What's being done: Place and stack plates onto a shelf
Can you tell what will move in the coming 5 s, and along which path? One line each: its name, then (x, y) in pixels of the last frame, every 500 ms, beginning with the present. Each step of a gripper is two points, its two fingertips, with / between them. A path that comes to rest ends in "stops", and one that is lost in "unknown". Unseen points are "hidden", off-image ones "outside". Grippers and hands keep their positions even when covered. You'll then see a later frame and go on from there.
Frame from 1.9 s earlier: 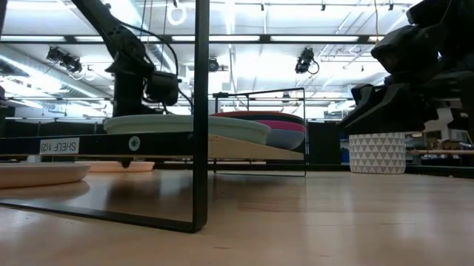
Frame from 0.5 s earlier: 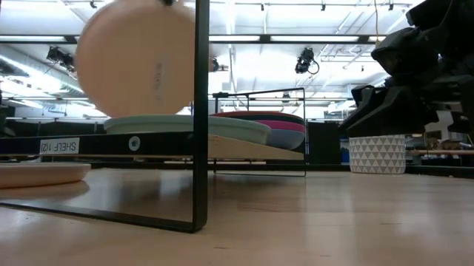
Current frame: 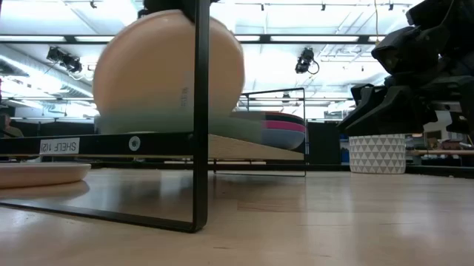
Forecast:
peach plate: (169, 74) (179, 116) stops
beige plate: (31, 174) (31, 174) (31, 174) (31, 174) (31, 174) (64, 133) (105, 82) (146, 30) (170, 67) (178, 100) (177, 109)
robot's left gripper: (199, 27)/(199, 25) (193, 45)/(199, 27) (116, 85)/(115, 80) (84, 126)/(84, 126) (76, 155)/(71, 158) (80, 169)/(73, 172) (72, 134)/(72, 135) (138, 47)/(138, 47) (160, 69)/(160, 69) (163, 96)/(165, 95) (199, 20)/(203, 2)

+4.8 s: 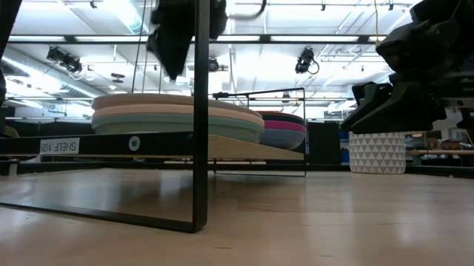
black metal and wood shelf: (157, 140) (157, 140) (157, 140) (157, 140) (157, 140) (157, 140) (157, 140) (157, 140) (167, 142) stops
robot's left gripper: (173, 81)/(179, 75) outside outside outside outside outside outside outside outside outside outside
robot's right gripper: (350, 129)/(341, 127) (341, 118)/(333, 115) (337, 105)/(329, 102) (337, 105)/(329, 102) (337, 105)/(329, 102) (341, 104)/(332, 102) stops

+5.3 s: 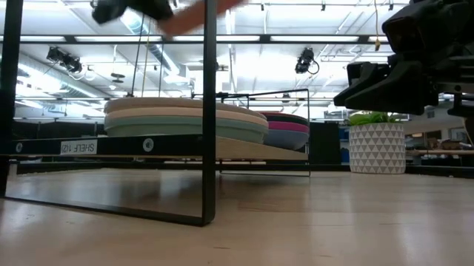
terracotta plate: (212, 6) (209, 71) (193, 97) (189, 101) (188, 104) stops
robot's left gripper: (175, 24)/(176, 23) (165, 97)/(167, 96) (172, 88)/(178, 82) (218, 69)/(224, 59) (235, 116)/(241, 108) (239, 61)/(243, 51) (212, 56)/(212, 55) (167, 69)/(166, 69) (140, 83)/(140, 83) (126, 88)/(126, 88) (120, 64)/(120, 64)
robot's right gripper: (344, 102)/(334, 101) (344, 104)/(334, 102) (344, 104)/(334, 102) (344, 105)/(335, 103) (344, 105)/(335, 103) (347, 105)/(337, 104) (372, 62)/(366, 64) (355, 66)/(354, 66) (357, 68)/(357, 68) (371, 65)/(371, 65) (372, 40)/(372, 41)

